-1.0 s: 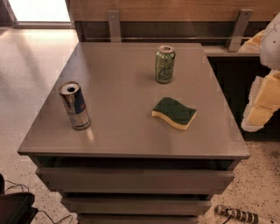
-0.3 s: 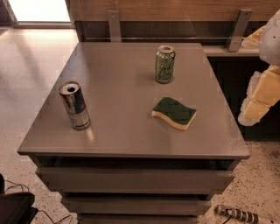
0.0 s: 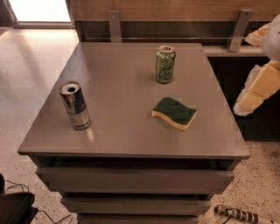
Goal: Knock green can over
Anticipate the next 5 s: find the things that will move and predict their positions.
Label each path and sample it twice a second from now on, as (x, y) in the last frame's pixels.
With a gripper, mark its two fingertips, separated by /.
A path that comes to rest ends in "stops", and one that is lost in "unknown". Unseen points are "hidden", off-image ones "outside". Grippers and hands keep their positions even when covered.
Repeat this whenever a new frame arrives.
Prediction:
robot gripper: (238, 111)/(246, 40) (219, 99)/(239, 42) (199, 85)/(228, 39) (190, 82)/(220, 40) (182, 79)/(211, 41) (174, 77)/(203, 43) (168, 77)/(196, 46) (165, 75)/(192, 47) (161, 73)/(189, 48) (158, 69)/(178, 50) (159, 64)/(170, 53)

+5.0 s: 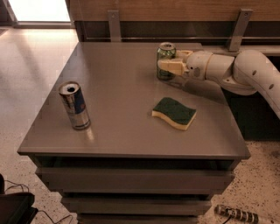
green soda can: (166, 61) (164, 62) (163, 61) (167, 56) (172, 53) (178, 56) (183, 63) (182, 71) (179, 77) stops
robot gripper: (159, 64)/(170, 53) (158, 64)/(168, 53) (157, 63)/(167, 53) (161, 59)/(170, 47) (164, 56)/(173, 44) (171, 60)/(179, 48) (176, 67)/(184, 55) (176, 77)/(183, 65) (174, 83)/(180, 71) stops

